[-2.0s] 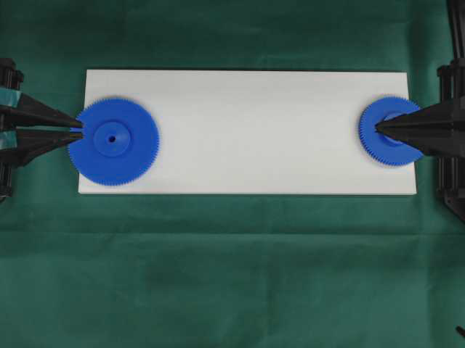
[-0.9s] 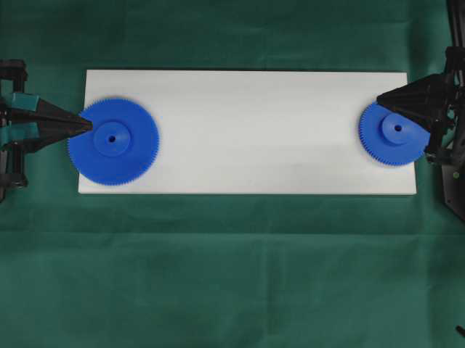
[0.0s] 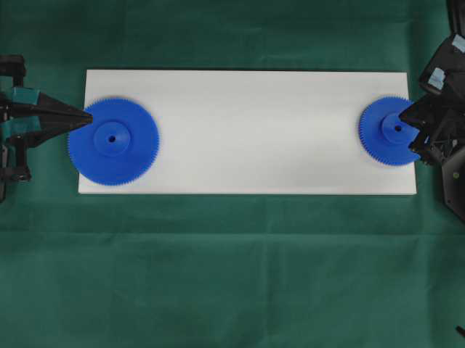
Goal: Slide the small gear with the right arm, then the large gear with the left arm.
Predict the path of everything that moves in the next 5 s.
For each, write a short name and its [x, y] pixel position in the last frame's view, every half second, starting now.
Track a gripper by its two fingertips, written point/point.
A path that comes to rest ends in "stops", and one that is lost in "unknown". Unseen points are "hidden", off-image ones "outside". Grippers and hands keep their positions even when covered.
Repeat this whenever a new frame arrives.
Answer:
small blue gear: [394, 130] [394, 130] [394, 130] [391, 129] [390, 129] [370, 133] [307, 131] [227, 133] [187, 137] [181, 138] [192, 140]
large blue gear: [113, 141] [113, 141] [113, 141] [113, 141] [113, 141] [113, 141] [113, 141] [113, 141] [106, 142] [102, 143] [102, 143]
robot's right gripper: [399, 127]/[413, 111] [399, 135]/[415, 119] [395, 137]/[411, 122] [391, 138]/[406, 124] [391, 138]/[406, 124] [376, 144]/[390, 129] [311, 144]/[324, 126] [226, 136]/[236, 116] [182, 147]/[190, 126] [183, 147]/[191, 126] [196, 149]/[203, 128]

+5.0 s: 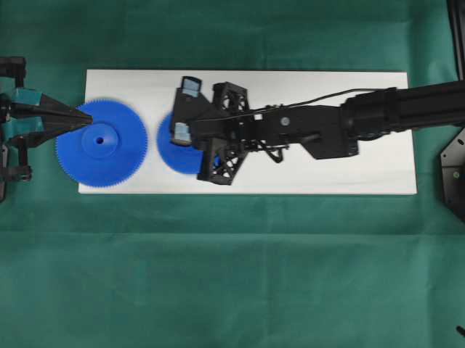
small blue gear: [191, 140] [264, 140] [318, 140] [344, 136] [363, 132] [382, 127] stops
robot's left gripper: [88, 115]/[88, 115] [88, 115]/[88, 115] [88, 114]/[88, 114] [88, 113]/[88, 113] [88, 114]/[88, 114] [88, 114]/[88, 115] [91, 116]/[91, 116] [91, 116]/[91, 116] [98, 126]/[98, 126] [97, 131]/[97, 131] [105, 136]/[105, 136]
robot's right gripper: [195, 149]/[203, 128] [274, 152]/[287, 134] [331, 151]/[349, 139] [374, 144]/[395, 135] [375, 143]/[396, 133] [380, 123]/[401, 111] [378, 88]/[400, 74] [372, 69]/[394, 52] [369, 74]/[391, 57] [368, 75]/[389, 57] [366, 76]/[387, 59]

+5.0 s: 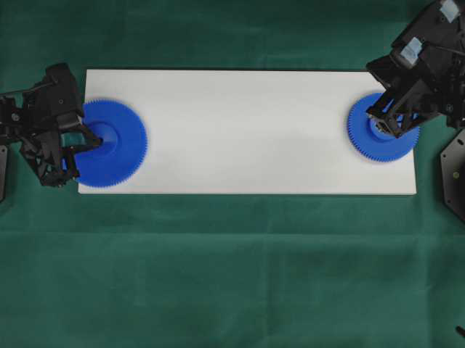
small blue gear: [383, 127] [383, 127] [383, 127] [383, 127] [383, 127] [385, 127] [389, 128] [392, 128] stops
large blue gear: [102, 143] [107, 141] [110, 139] [134, 133] [159, 126] [201, 123] [253, 122] [306, 121] [288, 122] [250, 124] [212, 125]
robot's left gripper: [105, 136]/[106, 136] [108, 135]/[108, 135] [104, 135]/[104, 135] [104, 134]/[104, 134] [134, 125]/[134, 126] [213, 109]/[213, 109] [298, 117]/[298, 117] [321, 120]/[322, 120] [322, 121]/[322, 121] [283, 126]/[283, 126] [213, 125]/[213, 125]
robot's right gripper: [366, 76]/[387, 59] [363, 78]/[383, 61] [360, 82]/[380, 64] [356, 85]/[375, 67] [356, 85]/[375, 67] [355, 87]/[374, 69] [354, 86]/[373, 68] [354, 86]/[373, 67] [352, 87]/[371, 67] stops

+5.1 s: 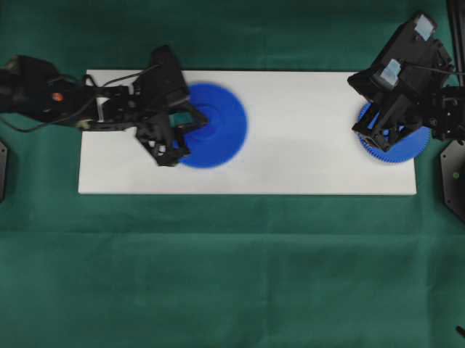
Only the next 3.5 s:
large blue gear: [205, 125] [164, 126] [123, 127] [120, 128] [107, 130] stops
robot's left gripper: [198, 126]/[198, 126] [144, 128]/[144, 128] [115, 123]/[116, 124] [114, 123]/[114, 123] [111, 117]/[111, 117] [123, 104]/[123, 104] [128, 100]/[128, 100] [129, 101]/[129, 101]
robot's right gripper: [349, 90]/[367, 71] [345, 93]/[363, 73] [343, 95]/[361, 76] [343, 96]/[361, 76] [343, 96]/[361, 76] [343, 96]/[361, 76] [342, 96]/[360, 77] [326, 115]/[340, 93]

